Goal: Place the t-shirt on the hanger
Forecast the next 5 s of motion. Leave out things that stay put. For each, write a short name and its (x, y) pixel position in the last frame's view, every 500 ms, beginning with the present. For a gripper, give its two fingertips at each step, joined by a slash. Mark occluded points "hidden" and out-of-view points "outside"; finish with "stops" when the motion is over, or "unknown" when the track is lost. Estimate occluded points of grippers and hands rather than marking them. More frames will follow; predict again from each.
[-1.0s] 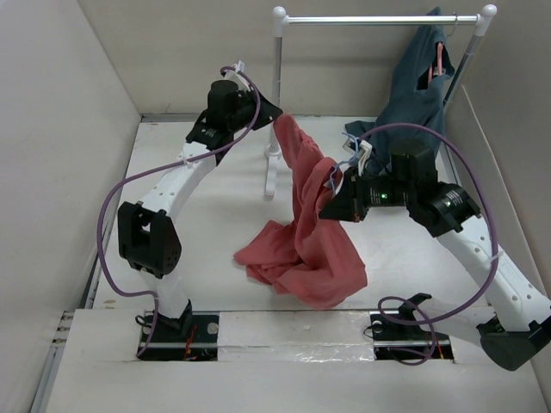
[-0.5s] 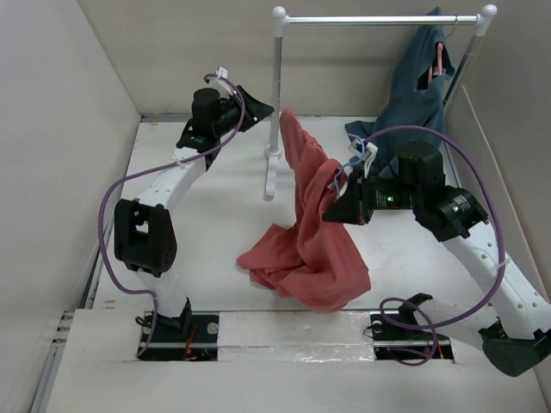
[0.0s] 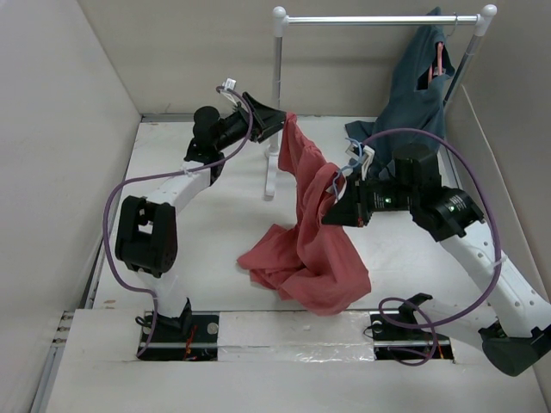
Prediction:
red t-shirt: (312, 237) (312, 236) (314, 235) (315, 235) (314, 234) (314, 234) (311, 222) (329, 175) (341, 188) (368, 175) (368, 143)
light blue hanger: (331, 192) (331, 191) (333, 190) (334, 189) (333, 188) (333, 188) (336, 186) (357, 129) (365, 134) (393, 96) (405, 62)
robot's left gripper: (283, 123)/(288, 114) (281, 126)/(284, 115) (279, 117)/(285, 105) (286, 115)/(297, 104) (289, 118)/(300, 108) (295, 113)/(296, 112) (263, 91)/(265, 90) (248, 67)/(251, 66) (247, 103)/(255, 99) (259, 125)/(269, 124) (279, 129)/(289, 128)
robot's right gripper: (321, 219)/(321, 219) (324, 216)/(324, 216) (329, 214)/(329, 214) (326, 214)/(326, 214) (324, 212)/(324, 212) (324, 211)/(324, 211) (331, 214)/(331, 214) (350, 154)/(350, 154) (356, 157)/(356, 157) (371, 113)/(371, 113) (383, 77)/(383, 77)

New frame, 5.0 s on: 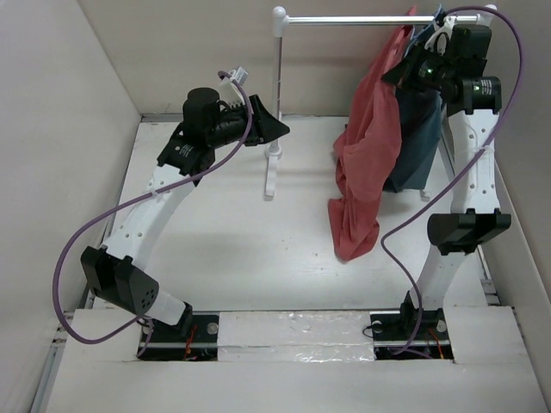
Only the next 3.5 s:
robot's left gripper: (279, 129)/(289, 128) (281, 132)/(290, 130) (282, 132)/(290, 131) (284, 132)/(292, 130) (287, 132)/(295, 131) (275, 127)/(289, 125) (233, 142)/(251, 140) (240, 159)/(257, 154)
robot's right gripper: (383, 77)/(383, 77) (385, 71)/(385, 71) (384, 71)/(384, 71) (385, 79)/(387, 80) (388, 66)/(405, 76) (397, 98)/(421, 97) (384, 190)/(406, 192) (379, 193)/(401, 199)

